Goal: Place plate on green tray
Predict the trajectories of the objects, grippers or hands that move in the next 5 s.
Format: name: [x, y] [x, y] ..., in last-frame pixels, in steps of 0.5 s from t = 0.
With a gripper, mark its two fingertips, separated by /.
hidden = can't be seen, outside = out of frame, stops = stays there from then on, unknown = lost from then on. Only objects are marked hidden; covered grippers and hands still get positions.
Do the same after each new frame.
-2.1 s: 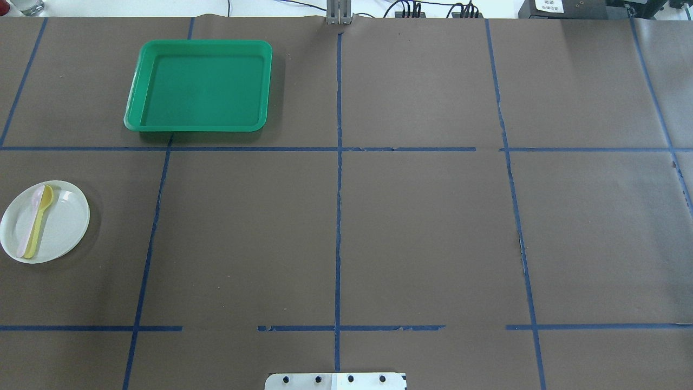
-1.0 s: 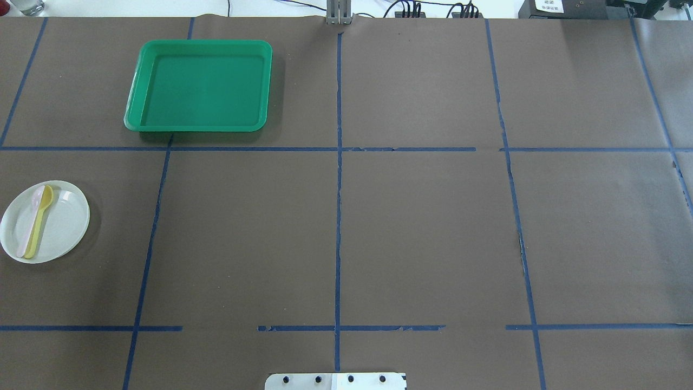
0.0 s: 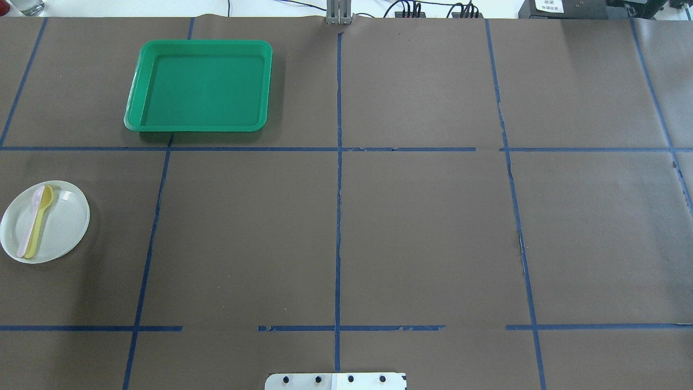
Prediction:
white plate: [44, 221] [44, 221] [44, 221] [44, 221] [45, 221] [46, 221] [52, 229] [53, 218] [105, 133] [131, 104] [176, 85]
yellow plastic spoon: [39, 220] [39, 220] [39, 220] [39, 220] [40, 220] [41, 220] [48, 228] [51, 218] [103, 133] [128, 105] [176, 86]
pink plastic spoon: [31, 219] [31, 219] [31, 219] [31, 219] [32, 219] [34, 220] [41, 228] [43, 218] [94, 133] [120, 105] [166, 88]
black robot gripper: outside [17, 204]/[0, 216] [22, 209]/[2, 219] [27, 213]/[4, 223] [24, 215]/[7, 222] [16, 217]/[11, 220] [19, 224]/[15, 226] [20, 213]/[17, 217] [68, 130]/[65, 133] [93, 104]/[89, 108] [141, 94]/[138, 97]

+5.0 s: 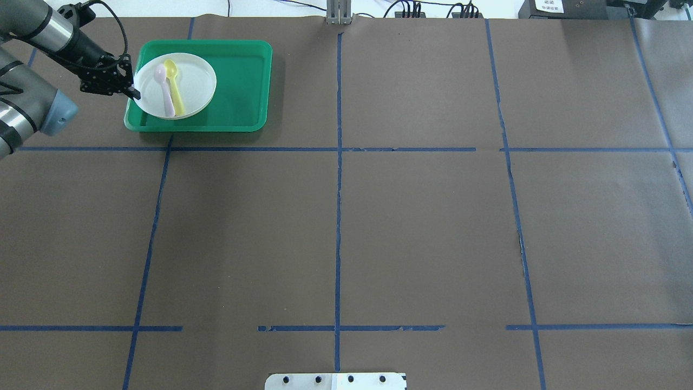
white plate: [174, 86] [192, 75] [198, 78] [201, 86] stops
yellow plastic spoon: [174, 87] [191, 76] [198, 79] [204, 86] stops
pink plastic spoon: [165, 89] [181, 79] [189, 82] [194, 92] stops
black robot gripper: [140, 94]/[136, 97] [159, 87]/[156, 91] [167, 90]/[163, 94] [171, 90]/[154, 102] [167, 78]/[137, 96] [143, 59]/[109, 78] [93, 44]/[52, 54] outside outside outside outside

